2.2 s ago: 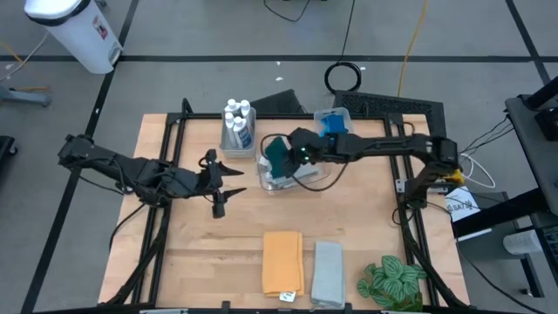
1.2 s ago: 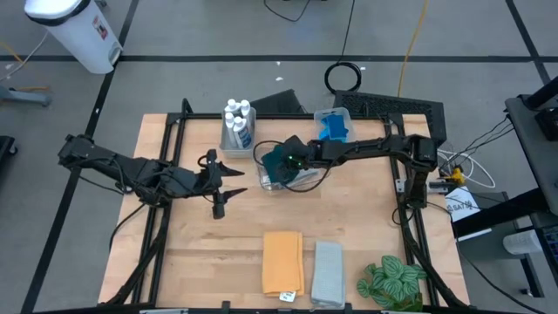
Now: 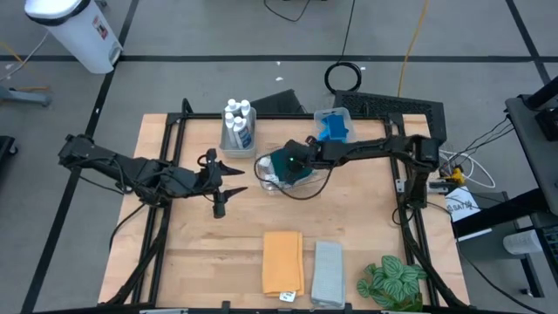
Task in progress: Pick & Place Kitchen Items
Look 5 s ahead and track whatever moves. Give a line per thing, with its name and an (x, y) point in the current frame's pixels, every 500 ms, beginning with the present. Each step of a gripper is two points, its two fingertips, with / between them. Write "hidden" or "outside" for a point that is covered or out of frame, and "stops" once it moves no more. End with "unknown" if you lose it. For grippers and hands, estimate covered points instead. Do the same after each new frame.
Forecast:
dark green cloth: (289, 165) (290, 165) (292, 165) (287, 167) (276, 171) (285, 172) (290, 173) stops
clear shallow plastic container: (291, 169) (292, 169) (292, 169) (287, 171) (278, 175) (284, 175) (288, 176) stops
robot's left gripper: (245, 173)/(248, 187) (245, 170)/(248, 184) (245, 170)/(248, 184) (245, 170)/(248, 184) (245, 167)/(248, 181) (245, 167)/(248, 181) (245, 167)/(248, 181) (245, 167)/(248, 181) (246, 167)/(249, 181) (251, 172)/(255, 185) (261, 178)/(264, 191)
robot's right gripper: (288, 160)/(292, 154) (289, 158)/(289, 157) (293, 152)/(293, 152) (296, 156)/(296, 156) (289, 176)/(289, 176) (307, 170)/(307, 170) (312, 184)/(312, 184) (311, 190)/(311, 190) (319, 226)/(319, 226) (329, 246)/(327, 241) (331, 252)/(328, 237)

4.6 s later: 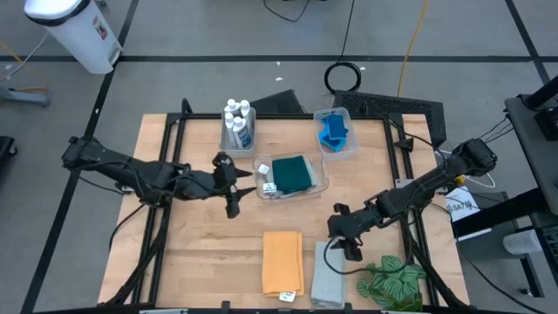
light gray cloth: (328, 274) (328, 274) (328, 276) (329, 276) (319, 242) (310, 227) (302, 209) (295, 192) (290, 183) (285, 188) (289, 200)
robot's left gripper: (253, 174)/(257, 187) (261, 178)/(265, 191) (262, 178)/(266, 191) (263, 177)/(266, 190) (267, 176)/(271, 189) (287, 189)/(289, 202) (290, 193)/(290, 207) (289, 184)/(291, 197) (285, 172)/(289, 185) (283, 169)/(288, 182) (290, 189)/(290, 203)
robot's right gripper: (330, 248)/(329, 239) (331, 252)/(328, 238) (336, 260)/(334, 249) (334, 251)/(334, 251) (330, 227)/(330, 226) (321, 211)/(321, 211) (314, 189)/(314, 189) (306, 178)/(306, 178) (304, 175)/(304, 175) (299, 191)/(299, 191) (303, 206)/(303, 206)

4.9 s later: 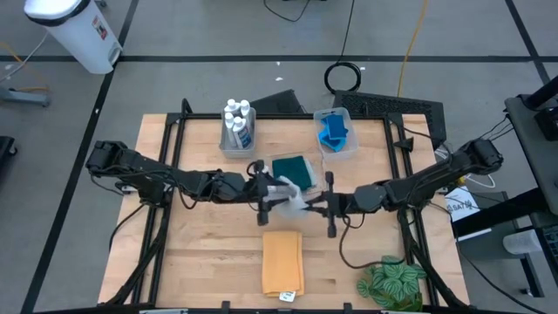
light gray cloth: (289, 198) (290, 205) (291, 214) (292, 218) (291, 221) (289, 219) (289, 218) (288, 215) stops
robot's left gripper: (289, 183)/(290, 197) (292, 196)/(291, 210) (287, 189)/(286, 203) (295, 201)/(292, 214) (295, 203)/(292, 215) (294, 204)/(291, 216) (292, 205)/(290, 214) (284, 205)/(284, 206) (283, 203)/(282, 204) stops
robot's right gripper: (300, 205)/(300, 205) (306, 202)/(306, 202) (300, 209)/(300, 209) (298, 212)/(298, 212) (299, 219)/(299, 219) (297, 213)/(297, 213) (297, 212)/(297, 212) (304, 211)/(303, 206) (299, 206)/(299, 187) (287, 214)/(285, 200) (290, 215)/(290, 214)

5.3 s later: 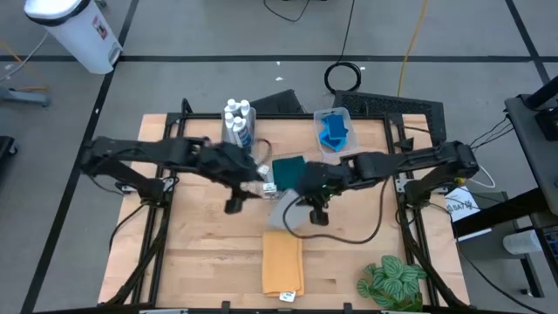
light gray cloth: (290, 209) (310, 158) (292, 161) (303, 164) (313, 163) (323, 161) (334, 178) (348, 180) (353, 183) (351, 181) (335, 174)
robot's left gripper: (266, 183)/(264, 198) (237, 148)/(239, 165) (233, 148)/(235, 165) (217, 148)/(219, 165) (208, 151)/(211, 166) stops
robot's right gripper: (296, 202)/(296, 202) (312, 154)/(312, 154) (301, 154)/(301, 154) (311, 153)/(311, 153) (318, 154)/(318, 154) (335, 158)/(335, 158) (347, 175)/(347, 175) (369, 172)/(369, 172) (367, 179)/(367, 179) (366, 176)/(366, 176) (344, 168)/(344, 168)

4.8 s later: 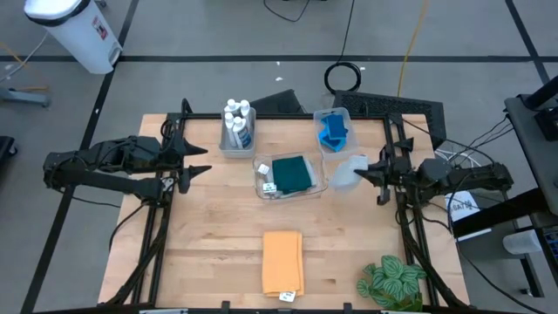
light gray cloth: (349, 173) (314, 176) (274, 172) (287, 173) (289, 174) (296, 175) stops
orange cloth: (282, 263) (282, 263) (282, 263) (282, 263) (282, 263) (282, 263) (282, 263) (284, 269) (286, 275) stops
robot's right gripper: (358, 167)/(358, 167) (312, 167)/(312, 167) (281, 163)/(281, 163) (301, 159)/(301, 159) (303, 164)/(306, 158) (303, 180)/(305, 165) (290, 248)/(286, 230) (284, 241)/(281, 226) (298, 261)/(293, 249) (292, 255)/(291, 245) (293, 252)/(292, 249)

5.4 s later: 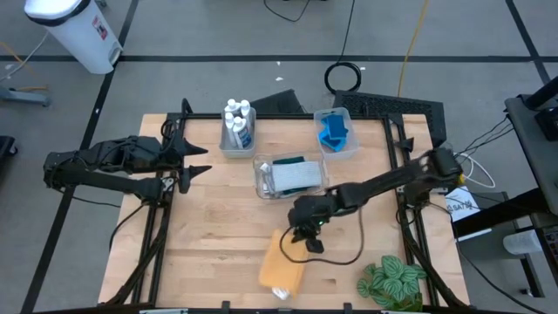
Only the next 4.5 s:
orange cloth: (284, 263) (289, 201) (258, 181) (252, 176) (262, 173) (270, 173) (278, 173) (286, 172) (292, 172) (293, 171)
robot's left gripper: (209, 151)/(213, 166) (209, 151)/(213, 166) (209, 151)/(213, 166) (209, 151)/(213, 166) (209, 151)/(213, 166) (215, 149)/(219, 164) (218, 159)/(221, 174) (219, 166)/(222, 179) stops
robot's right gripper: (291, 240)/(291, 240) (291, 197)/(291, 197) (264, 175)/(264, 175) (258, 172)/(258, 172) (277, 163)/(277, 163) (289, 163)/(289, 163) (298, 164)/(298, 164) (308, 162)/(308, 162) (308, 163)/(311, 159) (326, 153)/(331, 143)

